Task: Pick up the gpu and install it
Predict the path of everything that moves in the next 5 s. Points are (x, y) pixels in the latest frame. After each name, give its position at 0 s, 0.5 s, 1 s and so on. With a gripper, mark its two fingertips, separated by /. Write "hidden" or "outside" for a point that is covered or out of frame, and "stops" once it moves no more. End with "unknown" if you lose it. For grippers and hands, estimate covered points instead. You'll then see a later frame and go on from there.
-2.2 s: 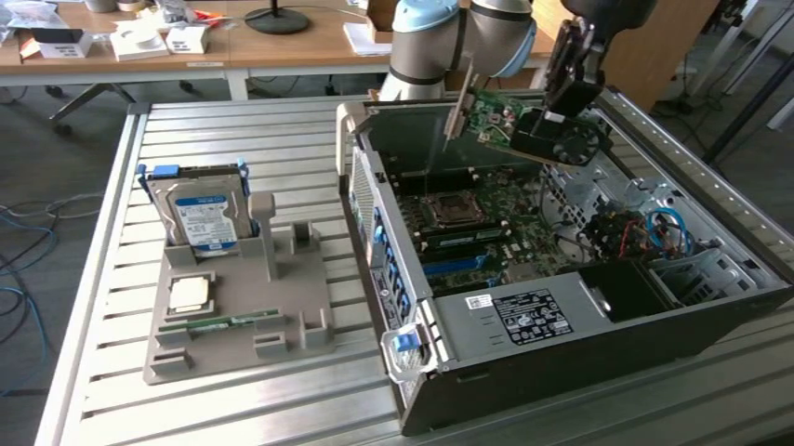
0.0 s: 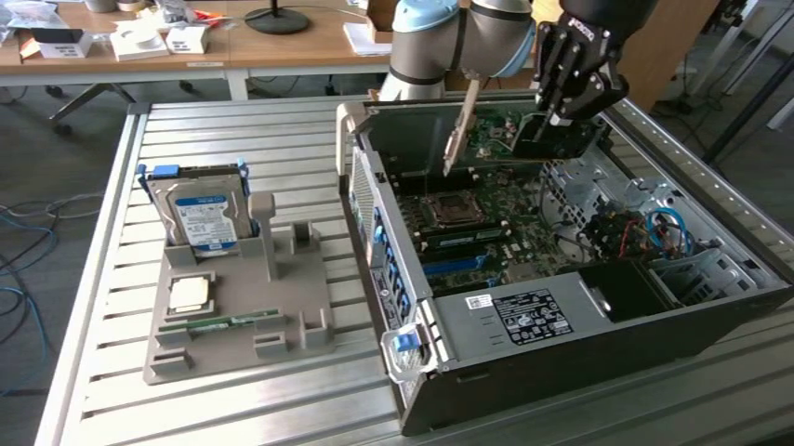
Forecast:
green graphics card: (524, 134) (524, 135) (524, 136) (524, 138) (522, 140) (520, 144) (519, 149) (517, 151) (516, 155) (514, 158) (512, 161)
gripper: (538, 126)/(544, 136) (538, 127)/(544, 136) (538, 128)/(545, 137) (537, 129)/(544, 139) (535, 132)/(542, 142) (534, 136)/(540, 145) (533, 139)/(539, 148) (532, 142)/(538, 151) (531, 144)/(537, 154) stops

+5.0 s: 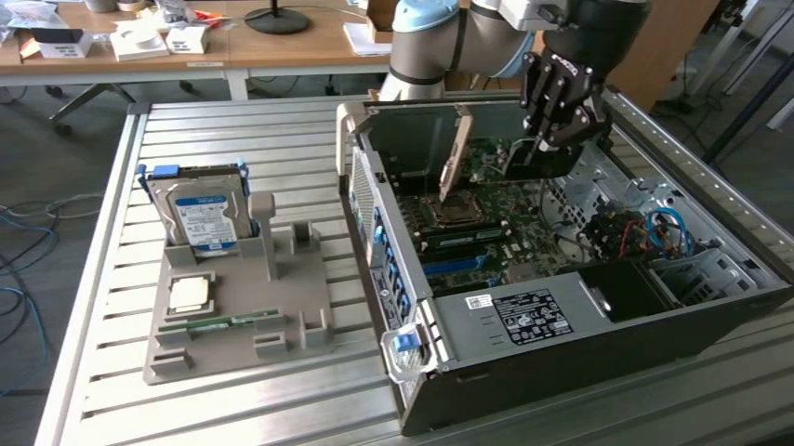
green graphics card: (512, 161) (511, 163) (509, 166) (508, 168) (506, 170) (505, 173) (504, 175) (502, 177) (501, 180) (499, 183) (498, 186)
gripper: (528, 149)/(534, 159) (526, 152)/(532, 162) (524, 155)/(531, 164) (523, 157)/(530, 166) (522, 159)/(529, 168) (521, 161)/(527, 171) (519, 164)/(526, 173) (518, 167)/(524, 176) (516, 169)/(523, 178) stops

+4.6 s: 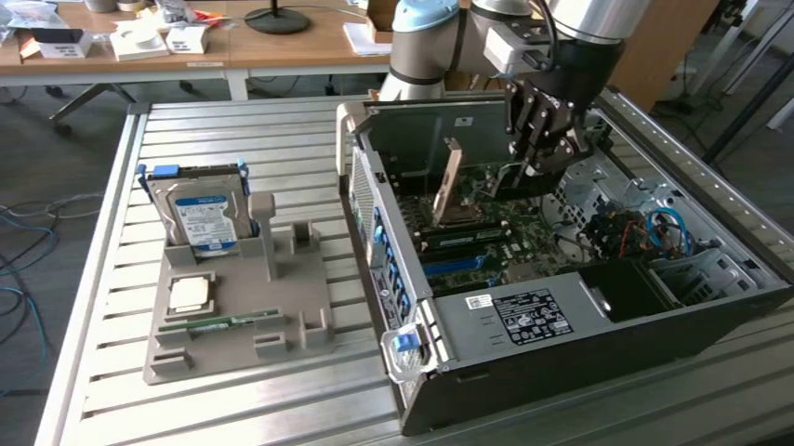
green graphics card: (499, 183) (497, 186) (496, 189) (495, 192) (494, 195) (493, 197) (491, 200) (490, 203) (489, 206) stops
gripper: (514, 172)/(521, 181) (513, 175)/(520, 184) (511, 177)/(518, 186) (510, 180)/(517, 189) (508, 182)/(515, 192) (507, 185)/(514, 194) (505, 187)/(512, 197) (503, 190)/(510, 199) (502, 193)/(509, 202) (500, 196)/(507, 205) (498, 199)/(505, 208)

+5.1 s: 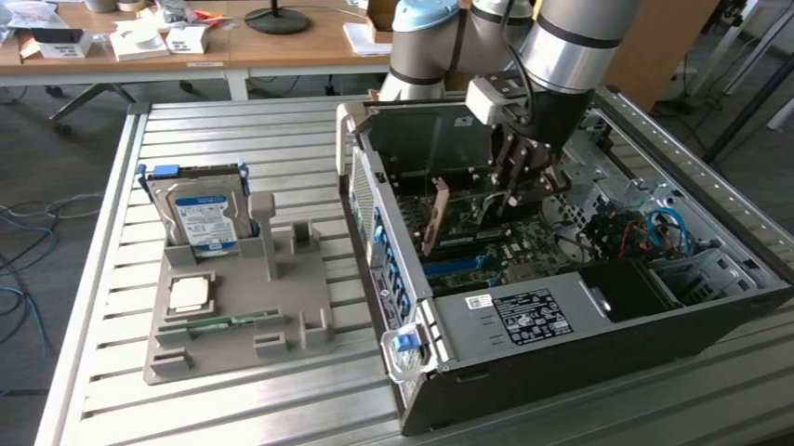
green graphics card: (485, 211) (484, 213) (483, 215) (482, 216) (481, 217) (480, 217) (478, 217) (476, 217) stops
gripper: (498, 200)/(505, 209) (497, 202)/(504, 211) (496, 204)/(503, 213) (495, 205)/(502, 214) (494, 206)/(501, 215) (494, 206)/(501, 215) (494, 206)/(500, 215) (490, 207)/(495, 216) (486, 209)/(492, 219) stops

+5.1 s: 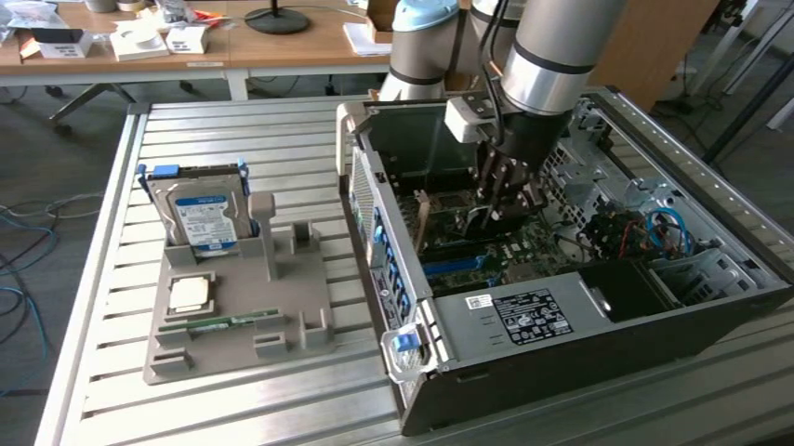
green graphics card: (471, 222) (470, 225) (469, 228) (469, 229) (468, 229) (466, 231) (465, 232) (464, 232) stops
gripper: (484, 213)/(490, 222) (482, 217)/(488, 226) (481, 220)/(487, 229) (481, 220)/(487, 229) (481, 220)/(486, 229) (479, 221)/(484, 230) (477, 223)/(483, 232) (477, 223)/(482, 232) (475, 223)/(480, 232) stops

